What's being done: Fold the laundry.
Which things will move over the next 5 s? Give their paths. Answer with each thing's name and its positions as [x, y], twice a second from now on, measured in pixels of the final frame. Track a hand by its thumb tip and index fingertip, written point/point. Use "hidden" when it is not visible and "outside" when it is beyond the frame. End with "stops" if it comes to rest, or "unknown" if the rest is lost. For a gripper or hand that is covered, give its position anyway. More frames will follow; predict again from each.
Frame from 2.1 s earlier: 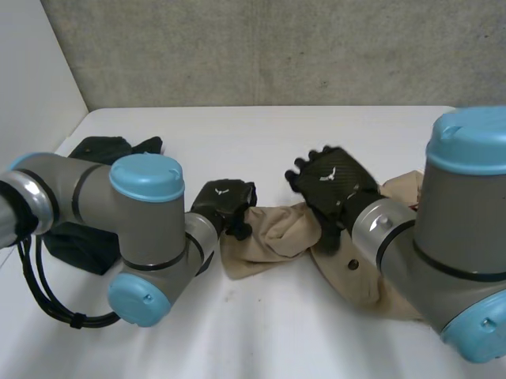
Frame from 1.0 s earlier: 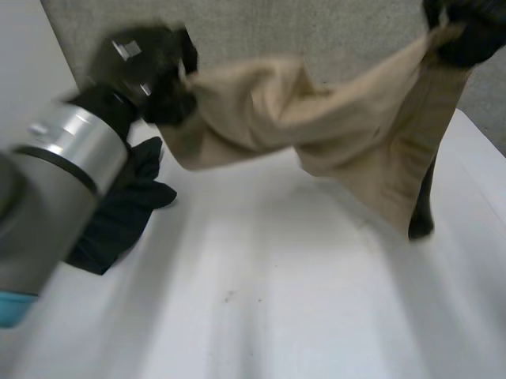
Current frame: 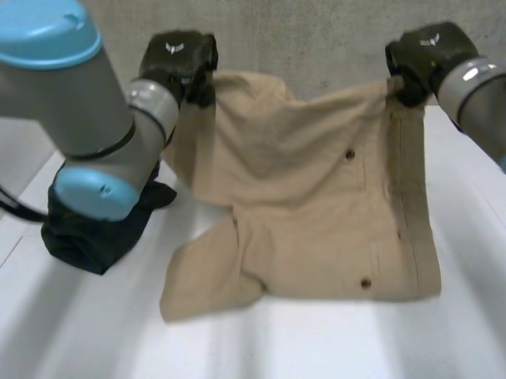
khaki shorts: [304, 197] [275, 118] [278, 171] [289, 257] [289, 243] [289, 233] [298, 227] [308, 222] [309, 216] [305, 220] [318, 223]
left robot hand: [209, 98]/[213, 69] [196, 94]/[198, 68] [195, 169]/[203, 143] [198, 265]/[212, 237] [202, 218]/[221, 176] [202, 186]/[215, 147] [215, 180]/[226, 147] [229, 174]/[236, 146] [233, 174]/[239, 142] [223, 202]/[236, 139] [215, 220]/[231, 144]
right robot hand: [405, 96]/[394, 73] [395, 80]/[386, 58] [413, 170]/[391, 139] [439, 286]/[398, 245] [372, 320]/[338, 253] [364, 310]/[347, 272] [371, 257]/[355, 225] [378, 204]/[364, 177] [380, 180]/[367, 141] [395, 235]/[377, 179] [435, 251]/[418, 212]

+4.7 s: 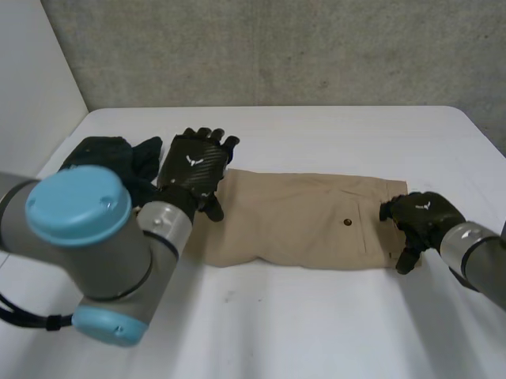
khaki shorts: [304, 220] [327, 224] [332, 227] [328, 233] [328, 239] [328, 241] [326, 240] [324, 232] [319, 211] [448, 169] [470, 172]
left robot hand: [218, 216]/[235, 141] [213, 223]/[229, 146] [223, 214]/[237, 133] [253, 216]/[267, 136] [280, 249]/[296, 178] [275, 259]/[292, 187] [265, 235]/[288, 146] [259, 222]/[285, 124] [258, 226]/[283, 130] stops
right robot hand: [402, 269]/[383, 216] [457, 239]/[441, 210] [394, 242]/[364, 208] [329, 252]/[294, 199] [360, 252]/[339, 192] [363, 268]/[343, 211] [373, 281]/[359, 221] [378, 262]/[368, 212] [373, 196]/[364, 172] [500, 170]/[503, 146] outside

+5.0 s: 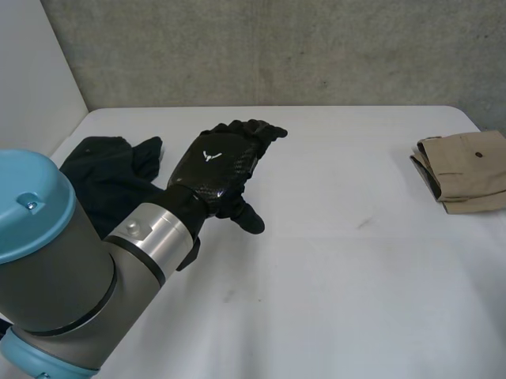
dark navy shorts: [104, 204] [104, 204] [106, 204] [147, 203] [216, 223] [230, 248] [233, 242] [233, 242] [233, 244] [240, 242] [281, 249]
left robot hand: [259, 228]/[284, 133] [179, 196]/[195, 122] [113, 168]/[120, 119] [149, 174]/[156, 149] [176, 215]/[184, 168] [127, 235]/[131, 169] [140, 207]/[144, 174] [150, 195]/[158, 168] [158, 191]/[168, 162] [169, 186]/[179, 156] [205, 174]/[213, 147]
right robot hand: outside outside [400, 178]/[379, 100] [370, 239]/[341, 165] [329, 215]/[303, 156] [266, 220]/[238, 181] [311, 254]/[289, 226] [296, 211]/[266, 178] [262, 180]/[229, 144] [251, 204]/[225, 173] [337, 283]/[302, 233]

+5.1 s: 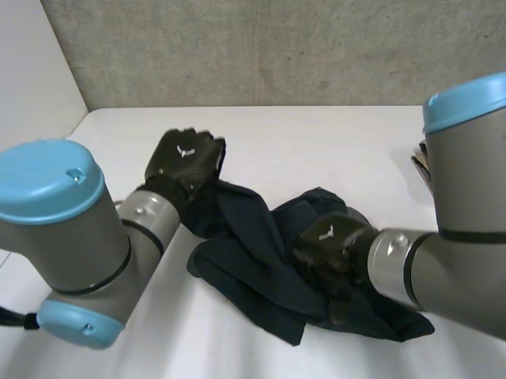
dark navy shorts: [293, 265] [299, 267] [299, 265] [273, 201] [251, 156] [243, 188] [236, 213] [239, 212] [238, 209] [229, 207] [224, 206]
left robot hand: [212, 193]/[221, 162] [188, 233]/[204, 201] [199, 215]/[212, 186] [187, 174]/[196, 146] [178, 152]/[185, 122] [181, 199]/[193, 162] [185, 237]/[201, 195] [193, 237]/[209, 202] [182, 217]/[196, 187] [140, 193]/[154, 161] [139, 182]/[148, 157]
right robot hand: [338, 317]/[294, 257] [352, 241]/[304, 182] [320, 223]/[295, 199] [320, 182]/[300, 154] [319, 157]/[303, 126] [315, 193]/[298, 163] [312, 220]/[294, 193] [312, 217]/[293, 190] [312, 211]/[293, 183] [306, 215]/[279, 179] [310, 261]/[297, 207]

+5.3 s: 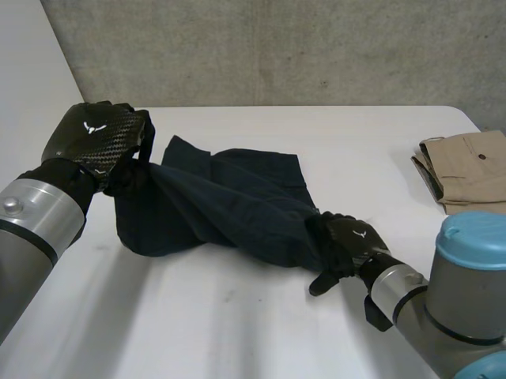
dark navy shorts: [221, 205] [217, 195] [237, 128] [257, 61] [266, 100] [273, 166] [279, 232] [288, 221] [286, 212] stops
left robot hand: [141, 175]/[147, 154] [136, 170]/[142, 148] outside outside outside outside [182, 233]/[195, 204] [225, 173]/[231, 147] [228, 169]/[236, 129] [223, 178]/[233, 107] [214, 223]/[232, 146]
right robot hand: [314, 290]/[310, 225] [342, 204]/[329, 178] outside outside outside outside [360, 265]/[342, 239] [354, 198]/[342, 176] [367, 173]/[359, 135] [392, 167]/[385, 99] [387, 257]/[377, 206]

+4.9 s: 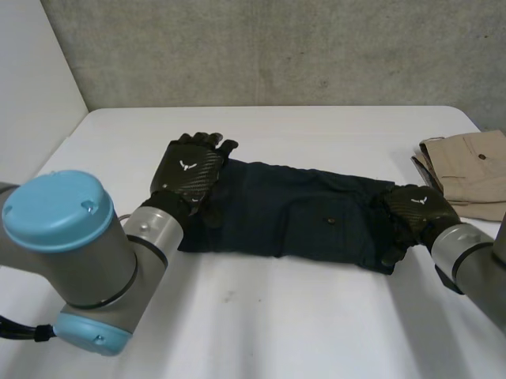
dark navy shorts: [289, 213] [286, 213] [309, 219] [312, 221] [311, 221] [320, 221] [325, 221] [296, 220] [290, 220] stops
left robot hand: [215, 223]/[234, 144] [209, 226]/[226, 150] [207, 223]/[222, 145] [206, 221]/[221, 142] [207, 226]/[222, 146] [207, 227]/[223, 148] [203, 216]/[217, 136] [197, 191]/[204, 108] [236, 179]/[249, 102] [270, 204]/[294, 139] [257, 207]/[273, 137]
right robot hand: [387, 261]/[376, 204] [387, 245]/[378, 217] [415, 223]/[397, 189] [402, 224]/[385, 176] [419, 260]/[416, 212] [429, 241]/[421, 208] [411, 224]/[390, 189] [300, 231]/[263, 176] [322, 213]/[297, 143] [346, 206]/[329, 142] [340, 212]/[321, 152]

